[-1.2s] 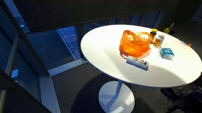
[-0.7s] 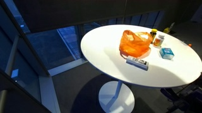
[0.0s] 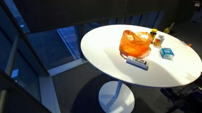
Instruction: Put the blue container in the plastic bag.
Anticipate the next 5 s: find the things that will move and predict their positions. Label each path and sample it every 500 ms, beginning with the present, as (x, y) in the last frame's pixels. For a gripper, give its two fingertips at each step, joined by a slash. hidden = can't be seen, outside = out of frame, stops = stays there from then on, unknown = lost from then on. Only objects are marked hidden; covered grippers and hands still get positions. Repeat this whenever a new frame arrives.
blue box: (167, 53) (167, 53) (167, 53) (167, 53) (167, 53) (167, 53) (167, 53) (168, 53) (167, 52) (161, 45) (155, 38)
gripper: outside/(197, 13) outside/(190, 25) (197, 30)/(181, 33) (183, 38)/(169, 40) (176, 43)/(163, 45) (176, 45)/(162, 46) (177, 48)/(163, 48) (174, 51)/(161, 51) (170, 52)/(161, 52) (166, 43)/(158, 43) (159, 35)/(151, 35)

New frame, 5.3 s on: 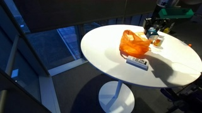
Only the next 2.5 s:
blue box: (152, 34) (144, 35) hidden hidden hidden hidden
gripper: (154, 34)/(146, 34) (145, 35)/(137, 35) (145, 35)/(133, 36) (154, 32)/(142, 34) (169, 26)/(158, 29) (180, 19)/(170, 21)

